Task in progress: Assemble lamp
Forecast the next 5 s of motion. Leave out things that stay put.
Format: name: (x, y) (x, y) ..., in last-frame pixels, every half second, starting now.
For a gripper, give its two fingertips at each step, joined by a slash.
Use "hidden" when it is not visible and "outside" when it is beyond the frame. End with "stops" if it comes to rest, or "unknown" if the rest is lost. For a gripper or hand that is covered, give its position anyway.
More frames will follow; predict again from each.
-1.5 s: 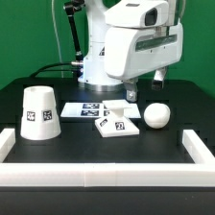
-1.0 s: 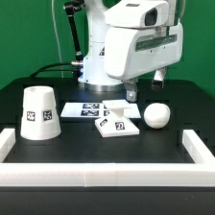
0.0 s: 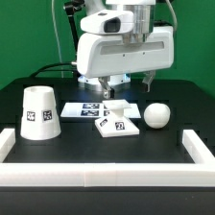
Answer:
white lamp base: (117, 120) (117, 120) (117, 120) (117, 120) (117, 120) (117, 120) (117, 120) (117, 121) (124, 132) (133, 141) (144, 142)
gripper: (112, 98)/(139, 92) (105, 97)/(137, 95) (95, 100)/(126, 97) (97, 102)/(128, 98) (103, 105)/(132, 101) (103, 110)/(132, 105) (106, 109)/(128, 106) (106, 110)/(128, 107) (112, 120)/(136, 116) (123, 130)/(148, 126) (129, 128)/(158, 126)

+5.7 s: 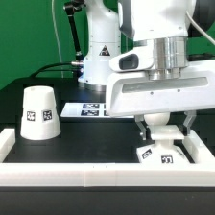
white lamp base: (164, 150) (174, 154) stops
gripper: (152, 139)/(182, 136) (162, 143)/(192, 140) (149, 135)/(188, 130) (136, 105)/(172, 102) (134, 103)/(168, 101) (134, 102)/(167, 102) (138, 102)/(168, 104) (142, 105)/(172, 106) (139, 104)/(170, 106) (140, 104)/(171, 104) (141, 101)/(172, 103)

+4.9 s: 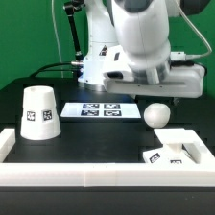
white lamp bulb: (157, 116) (157, 116) (157, 116) (157, 116) (156, 115) (152, 102) (149, 91) (145, 94) (140, 97) (138, 96) (135, 96)
gripper: (140, 103)/(171, 104) (140, 108)/(171, 110) (141, 112)/(171, 115) (142, 116)/(172, 119) (145, 117)/(169, 119) (139, 104)/(165, 103) (137, 97)/(164, 94) (128, 102)/(156, 98) (125, 98)/(155, 94) (120, 98)/(151, 93) (119, 96)/(150, 91)

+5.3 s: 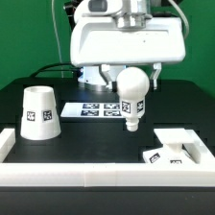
white lamp bulb: (133, 95) (142, 92) (159, 85) (167, 86) (174, 92) (176, 98) (175, 104) (176, 106) stops
gripper: (114, 92)/(146, 91) (127, 88)/(157, 87) (140, 79)/(171, 78) (152, 81)/(182, 79) (159, 89)/(189, 87) (161, 93)/(191, 91) (162, 100)/(191, 97) (161, 102)/(190, 100) (158, 103)/(193, 100) (157, 91)/(192, 88) (158, 94)/(192, 91)

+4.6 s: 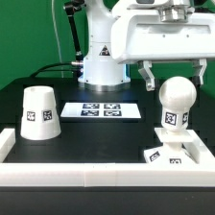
white lamp bulb: (177, 106) (177, 106) (178, 106) (179, 106) (179, 106) (180, 106) (179, 106) (179, 107) (182, 107) (180, 107) (179, 107)
gripper: (157, 89)/(193, 87) (159, 95)/(193, 91) (163, 98)/(197, 90) (163, 101)/(197, 93) (167, 100)/(195, 94) (165, 99)/(199, 95) (163, 98)/(199, 97) (165, 96)/(197, 99) (173, 94)/(194, 102) (172, 94)/(198, 102) (163, 98)/(201, 101)

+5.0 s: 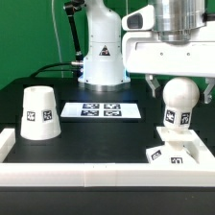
gripper: (163, 98)/(201, 101) (161, 101)/(203, 99) (162, 103)/(199, 98) (172, 105)/(195, 96) (180, 106)/(186, 95) (179, 105)/(184, 96) (170, 104)/(188, 97) (166, 103)/(193, 99) (163, 101)/(196, 100) (162, 99)/(196, 102) (170, 97)/(197, 104)

